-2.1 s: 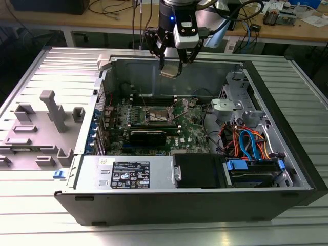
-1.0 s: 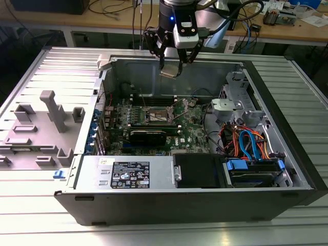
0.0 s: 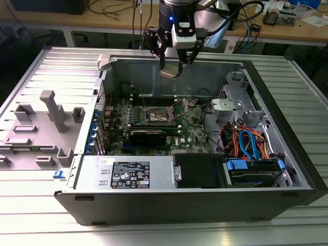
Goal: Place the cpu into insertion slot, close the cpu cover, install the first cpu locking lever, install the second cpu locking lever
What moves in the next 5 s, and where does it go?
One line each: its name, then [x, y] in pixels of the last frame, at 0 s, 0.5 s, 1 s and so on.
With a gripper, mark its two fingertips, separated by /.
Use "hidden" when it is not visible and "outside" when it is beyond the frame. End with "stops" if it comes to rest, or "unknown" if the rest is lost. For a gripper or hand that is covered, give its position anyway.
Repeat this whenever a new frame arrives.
gripper: [179, 73]/[163, 68] [179, 73]/[164, 68] [179, 75]/[165, 69] [179, 76]/[165, 69] [179, 76]/[165, 69] [179, 76]/[165, 69] [179, 76]/[165, 70] [178, 78]/[166, 70] stops

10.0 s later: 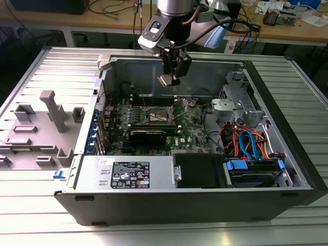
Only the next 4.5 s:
silver CPU chip: [168, 80] [168, 81] [168, 81] [168, 81] [167, 82] [166, 84] [165, 86] stops
gripper: [174, 84]/[167, 75] [174, 85]/[168, 76] [173, 86]/[168, 76] [173, 86]/[168, 76] [172, 87]/[168, 77] [171, 89]/[167, 79] [169, 91]/[166, 81] [168, 93]/[165, 83] stops

